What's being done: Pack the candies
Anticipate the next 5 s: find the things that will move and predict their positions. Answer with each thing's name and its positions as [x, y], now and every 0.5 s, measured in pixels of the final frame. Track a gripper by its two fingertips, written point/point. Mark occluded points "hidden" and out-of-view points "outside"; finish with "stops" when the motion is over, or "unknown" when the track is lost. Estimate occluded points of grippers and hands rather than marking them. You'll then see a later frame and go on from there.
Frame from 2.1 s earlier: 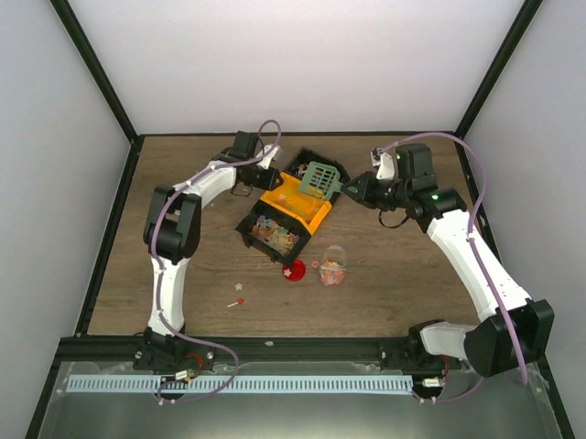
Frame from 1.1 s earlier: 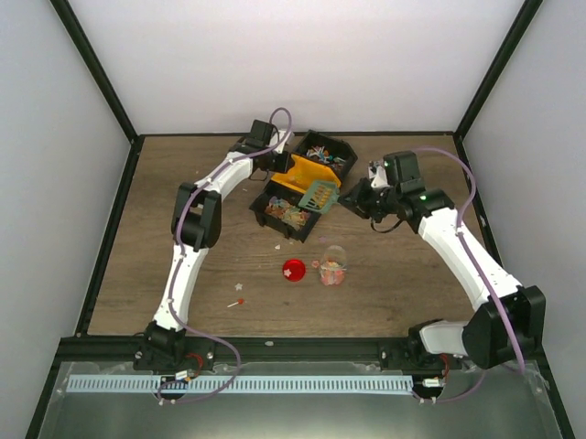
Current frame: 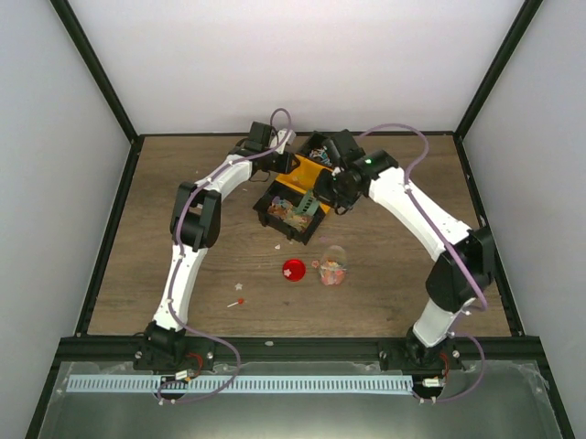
green slotted scoop: [309, 206] [309, 218] [309, 220] [308, 220] [295, 213] [289, 211] [285, 211] [289, 215] [296, 219] [300, 217] [305, 218]
robot's right gripper: [319, 199]/[321, 200] [312, 211]/[314, 212] [312, 213]/[314, 214] [313, 215]/[315, 216] [304, 217]/[306, 218] [297, 213]/[299, 214] [296, 217]/[298, 218] [303, 221]/[305, 223] [312, 219]/[313, 220] [314, 214]/[317, 216] [314, 209]/[317, 210]

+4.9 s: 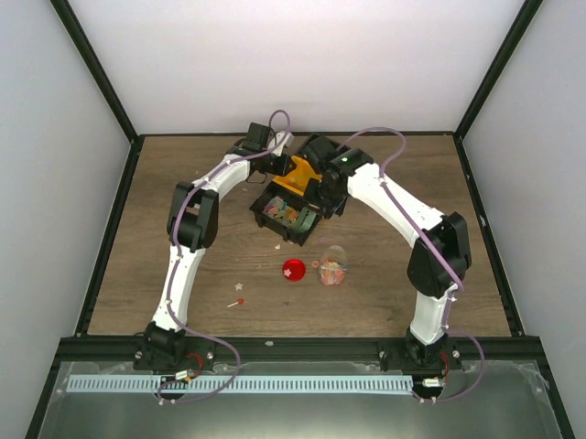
green slotted scoop: [305, 218] [305, 219] [298, 218] [290, 215] [283, 212] [283, 212] [284, 211] [284, 211] [287, 211] [297, 213] [297, 212]
robot's left gripper: [291, 166]/[293, 166] [291, 166]/[293, 166] [291, 165]/[293, 166] [286, 161]/[290, 162] [267, 167]/[282, 172] [244, 170]/[254, 173] [247, 180]/[259, 183] [252, 185]/[259, 188] [256, 189]/[258, 190] [263, 190]/[265, 190] [265, 190]/[266, 191]
robot's right gripper: [315, 209]/[317, 210] [312, 210]/[315, 211] [304, 217]/[306, 218] [297, 213]/[299, 215] [297, 213]/[299, 215] [298, 213]/[300, 214] [299, 212]/[300, 213] [299, 212]/[301, 213] [300, 210]/[302, 211] [310, 209]/[313, 211] [306, 213]/[309, 214]

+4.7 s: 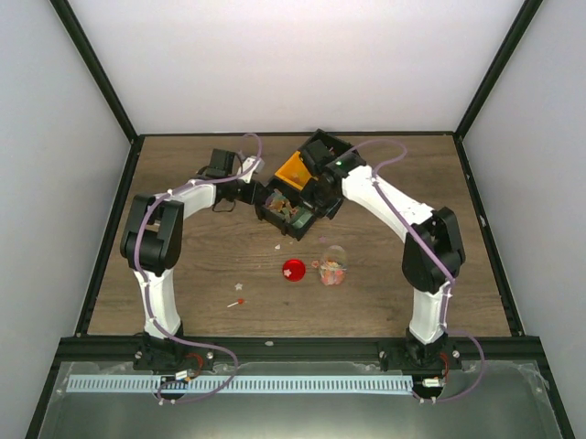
green slotted scoop: [302, 215] [293, 209] [289, 206] [288, 205] [286, 204] [290, 205] [292, 204] [295, 204] [297, 200] [310, 198] [322, 191]
robot's right gripper: [311, 210]/[313, 212] [300, 212]/[302, 213] [296, 205]/[298, 206] [293, 207]/[295, 208] [295, 212]/[297, 214] [302, 216]/[303, 217] [305, 212]/[306, 214] [312, 212]/[313, 214] [321, 210]/[321, 211] [332, 213]/[332, 214] [345, 206]/[345, 207]

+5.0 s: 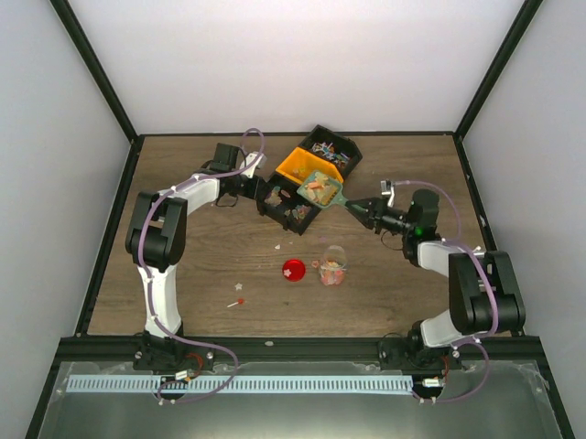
green slotted scoop: [323, 190] [327, 199] [348, 210] [350, 217] [351, 224] [354, 231] [356, 240] [358, 251] [366, 255] stops
robot's right gripper: [345, 205]/[346, 206] [352, 213]/[353, 214] [373, 227]/[374, 228] [373, 242]/[373, 243] [373, 250]/[373, 251] [378, 249]/[379, 250] [380, 260]/[380, 262] [382, 272]/[383, 274] [388, 274]/[390, 276] stops

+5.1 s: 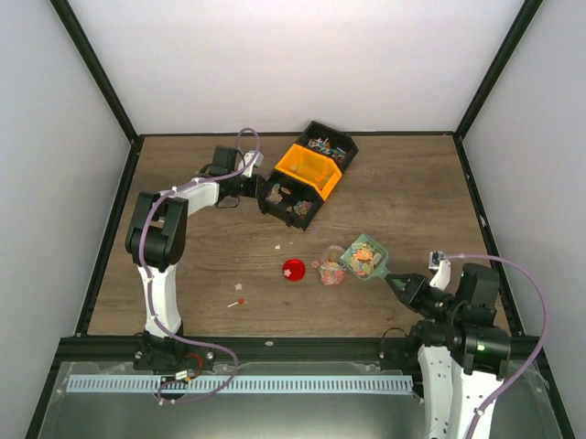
robot's right gripper: [389, 277]/[390, 278] [390, 277]/[391, 278] [392, 274]/[394, 275] [394, 272]/[396, 273] [395, 270]/[397, 271] [396, 266]/[398, 267] [393, 266]/[395, 267] [391, 267]/[393, 268] [389, 269]/[391, 269] [392, 268]/[394, 269] [393, 266]/[396, 267]

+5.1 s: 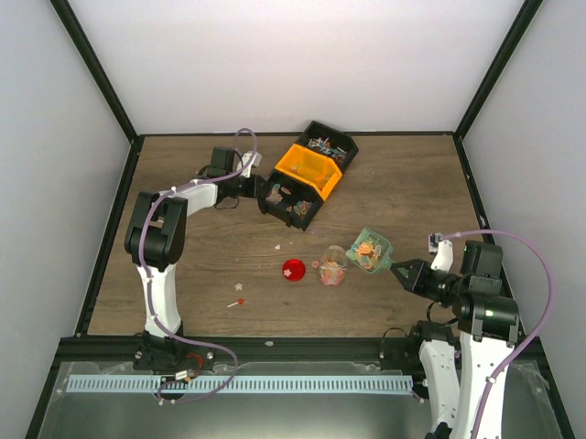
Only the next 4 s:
green slotted scoop: [372, 252] [372, 253] [371, 250] [369, 244] [370, 238] [370, 229] [358, 228] [351, 230] [354, 236]
robot's right gripper: [394, 266]/[396, 267] [394, 266]/[396, 267] [393, 262]/[395, 263] [392, 257]/[394, 258] [393, 251]/[395, 252] [394, 243]/[396, 243] [379, 240]/[381, 240] [377, 241]/[378, 242] [378, 249]/[380, 249]

